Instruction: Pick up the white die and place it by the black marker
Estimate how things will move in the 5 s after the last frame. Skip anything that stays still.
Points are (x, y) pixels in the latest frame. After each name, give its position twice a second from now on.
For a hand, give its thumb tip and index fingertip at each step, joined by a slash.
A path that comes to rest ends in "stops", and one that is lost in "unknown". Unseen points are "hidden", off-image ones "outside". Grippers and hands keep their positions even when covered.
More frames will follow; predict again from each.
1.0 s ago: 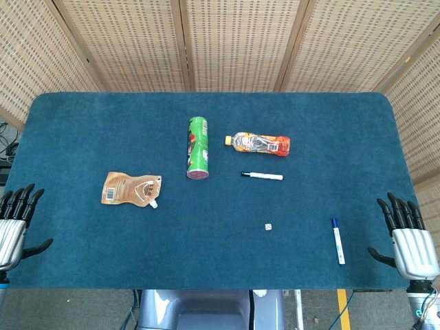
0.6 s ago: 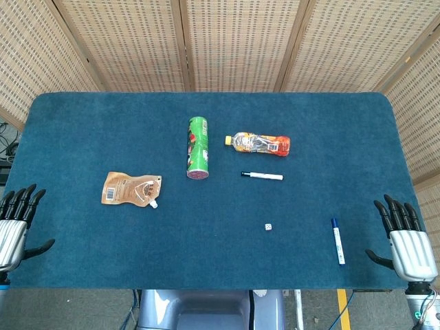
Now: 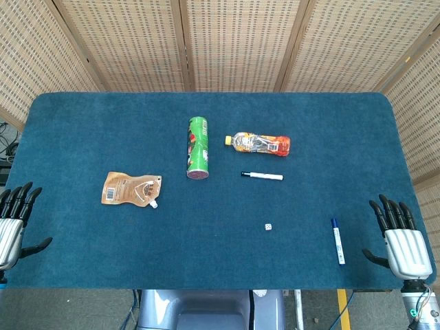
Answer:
left robot hand: (52, 239)/(41, 188) (54, 239)/(44, 188) (56, 239)/(45, 188) (58, 241)/(49, 190) (62, 243)/(54, 192) (64, 243)/(58, 192) stops
right robot hand: (362, 250)/(370, 201) (363, 252)/(369, 203) (360, 253)/(366, 204) (318, 250)/(318, 218) (285, 243)/(282, 222) (269, 237)/(266, 221) (267, 234)/(265, 220) (269, 232)/(267, 219) (268, 231)/(267, 222) (269, 231)/(267, 223) (268, 227)/(268, 219)

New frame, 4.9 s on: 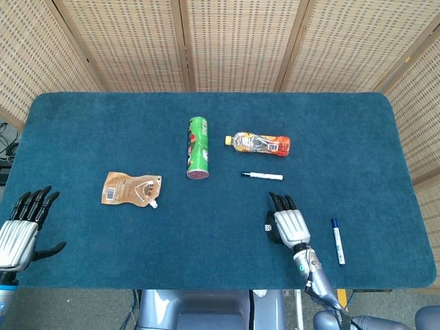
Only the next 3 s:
white die: (267, 228) (269, 205) (271, 187) (264, 196) (247, 190) (243, 188) (243, 188)
right robot hand: (268, 232)/(267, 223) (270, 210)/(269, 201) (272, 192)/(271, 183) (272, 194)/(271, 179) (273, 199)/(272, 180) (293, 218)/(291, 190) (329, 242)/(329, 198)

